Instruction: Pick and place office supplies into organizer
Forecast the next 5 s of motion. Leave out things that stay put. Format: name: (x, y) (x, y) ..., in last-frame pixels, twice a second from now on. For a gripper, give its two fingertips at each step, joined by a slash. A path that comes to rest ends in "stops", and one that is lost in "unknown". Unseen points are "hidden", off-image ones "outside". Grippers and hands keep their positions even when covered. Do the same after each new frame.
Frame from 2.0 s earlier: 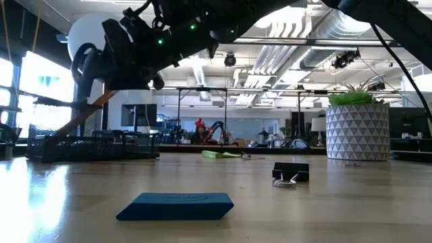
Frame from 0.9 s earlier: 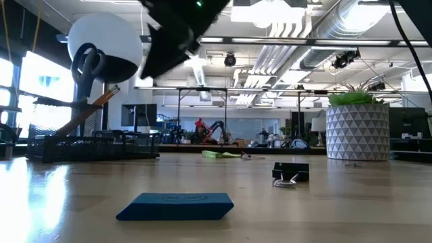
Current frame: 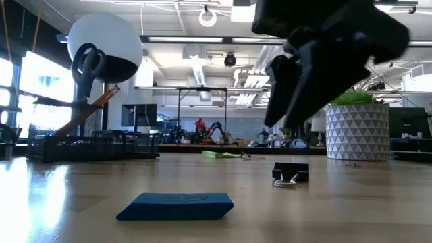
robot's left gripper: outside outside outside outside outside outside outside outside outside outside (108, 104)/(84, 115)
robot's right gripper: (285, 128)/(267, 125) (285, 129)/(263, 127) (278, 119)/(266, 125) (273, 119)/(264, 123) (271, 117)/(267, 124) (273, 112)/(270, 120) (273, 112)/(270, 120) (274, 113)/(268, 119) (271, 113)/(267, 118) (269, 112)/(266, 117) (266, 112)/(264, 115)

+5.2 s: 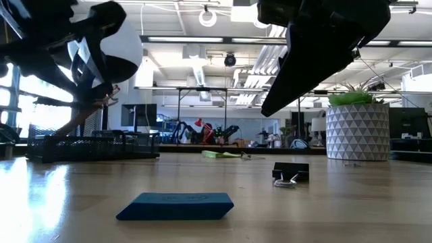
black binder clip: (99, 97) (90, 105) (95, 84) (99, 67) (102, 54) (105, 42) (112, 33) (123, 30) (132, 36) (132, 37) (138, 51)
dark-handled scissors: (85, 86) (76, 90) stops
robot's left gripper: (114, 92)/(96, 103) (97, 94)/(86, 103) (93, 92)/(83, 100) (88, 47)/(80, 50) (61, 39)/(57, 40) (87, 50)/(84, 54) (108, 32)/(105, 36) (121, 32)/(121, 37) (129, 38)/(130, 44) stops
robot's right gripper: (266, 112)/(264, 115) (265, 112)/(264, 115) (265, 112)/(263, 115) (260, 117)/(255, 115) (251, 123)/(246, 119) (180, 46)/(191, 61) (155, 9)/(165, 42) (147, 11)/(151, 32) (148, 23)/(153, 43) (150, 32)/(151, 37) (151, 38)/(151, 38)

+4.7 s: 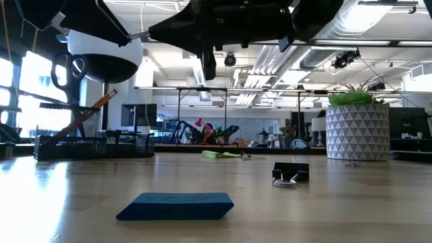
black binder clip: (132, 37) (142, 61) (119, 76) (84, 98) (81, 122) (95, 144) (103, 157) (103, 157) (103, 157) (102, 157) (95, 158)
robot's left gripper: (130, 37)/(130, 43) (123, 39)/(122, 47) outside/(117, 7) outside outside outside outside outside outside outside outside
robot's right gripper: (150, 35)/(150, 36) (158, 57)/(158, 57) (147, 82)/(147, 82) (99, 111)/(100, 111) (98, 110)/(99, 110) (99, 108)/(103, 110) (111, 136)/(123, 138) (103, 142)/(111, 141) (104, 157)/(108, 155) (105, 155)/(105, 155) (90, 130)/(90, 130)

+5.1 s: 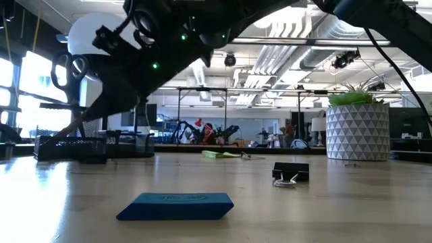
black binder clip: (93, 159) (93, 159) (93, 159) (88, 159) (80, 159) (80, 159) (80, 159) (78, 159) (73, 160) (71, 158) (66, 159)
robot's right gripper: (85, 120)/(85, 120) (99, 141)/(101, 140) (91, 154)/(94, 152) (95, 157)/(95, 157) (75, 128)/(75, 128) (101, 141)/(102, 138) (86, 162)/(81, 149) (87, 165)/(83, 155) (90, 165)/(89, 162) (86, 151)/(86, 151) (70, 113)/(71, 112)

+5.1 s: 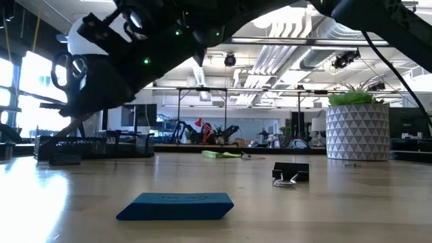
black binder clip: (65, 159) (65, 159) (65, 159) (65, 159) (65, 159) (59, 150) (57, 146) (70, 157) (70, 157) (69, 157) (65, 158)
robot's right gripper: (62, 113)/(65, 112) (43, 116)/(76, 125) (46, 157)/(83, 157) (51, 161)/(82, 161) (54, 161)/(74, 160) (50, 96)/(66, 97) (76, 110)/(85, 108) (73, 129)/(79, 127) (72, 153)/(82, 146) (69, 148)/(78, 145) (61, 160)/(70, 156)

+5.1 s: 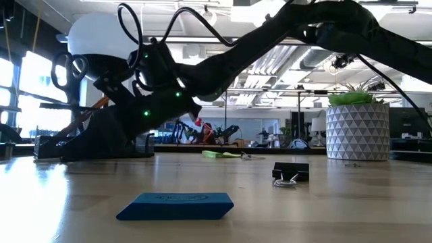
black binder clip: (65, 158) (39, 163) (39, 163) (40, 164) (41, 164) (42, 165) hidden hidden hidden hidden hidden
robot's right gripper: (61, 160)/(70, 156) (40, 161)/(47, 160) (47, 157)/(58, 152) (41, 167)/(53, 160) (45, 171)/(53, 166) (39, 126)/(48, 124) (81, 113)/(89, 109) (85, 117)/(92, 114) (102, 126)/(111, 123) (197, 132)/(198, 133) (270, 126)/(261, 124)

